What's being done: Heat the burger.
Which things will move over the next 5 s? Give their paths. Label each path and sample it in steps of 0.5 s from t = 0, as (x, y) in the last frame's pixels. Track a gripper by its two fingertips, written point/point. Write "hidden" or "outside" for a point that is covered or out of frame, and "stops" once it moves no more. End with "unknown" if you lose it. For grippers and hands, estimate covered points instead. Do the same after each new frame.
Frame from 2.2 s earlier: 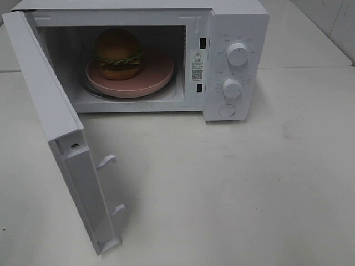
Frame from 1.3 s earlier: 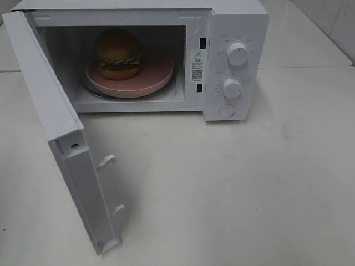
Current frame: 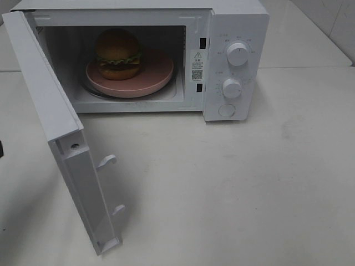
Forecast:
white microwave door: (60, 125) (71, 120) (92, 107) (107, 92) (115, 79) (117, 74) (117, 71) stops
left gripper: (0, 144)/(2, 153) (50, 114)/(53, 122) (87, 104)/(92, 111) (118, 85)/(123, 90) (144, 64)/(149, 67) (157, 61)/(163, 64) (165, 60)/(170, 63) (168, 60)/(173, 63) (168, 61)/(174, 64) (175, 78)/(181, 81) (181, 139)/(187, 145)

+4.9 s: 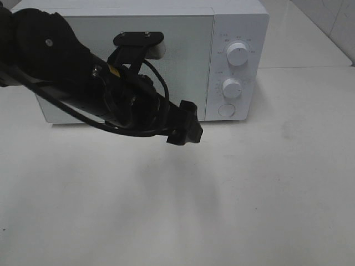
left gripper: (192, 129)/(198, 135) (136, 181)/(142, 184) (21, 133)/(28, 130) outside outside outside outside outside outside outside outside

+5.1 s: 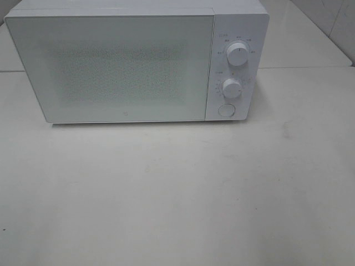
right gripper: outside outside (340, 40)/(354, 41) (310, 61)/(347, 59) (275, 77)/(323, 76) (247, 94)/(292, 93) (226, 89)/(268, 89) (213, 88)/(254, 88) (212, 86)/(251, 86) (219, 86)/(244, 86) (222, 85)/(242, 88)

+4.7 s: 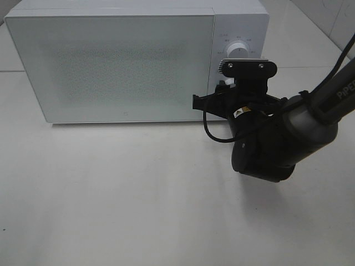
right gripper: (222, 86)/(242, 86) (223, 84)/(242, 89) (224, 82)/(241, 92) (228, 79)/(237, 95) (232, 78)/(233, 97) (234, 78)/(231, 97) (236, 79)/(229, 97) (235, 79)/(230, 100) (237, 76)/(232, 107) (229, 84)/(235, 113) (226, 122)/(241, 138)

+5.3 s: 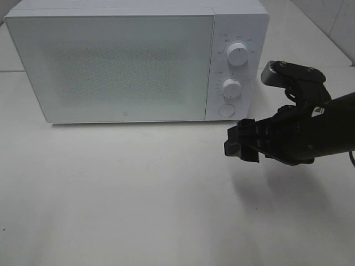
right gripper: (227, 148)/(245, 156) (272, 162)/(279, 168) (352, 164)/(354, 172) outside outside outside outside outside outside (304, 72)/(310, 71) (257, 94)/(262, 94)

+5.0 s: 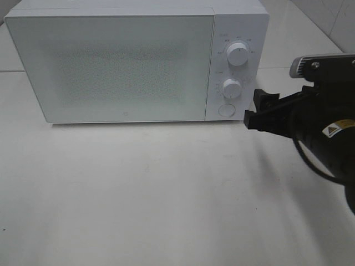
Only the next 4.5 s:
right gripper: (257, 94)/(262, 94) (233, 113)/(239, 114) (230, 118)/(235, 119) (238, 117)/(240, 121) (244, 115)/(243, 120) (234, 117)/(234, 122) (225, 111)/(225, 116) (221, 110)/(221, 114) (225, 107)/(225, 112) (225, 108)/(225, 112)

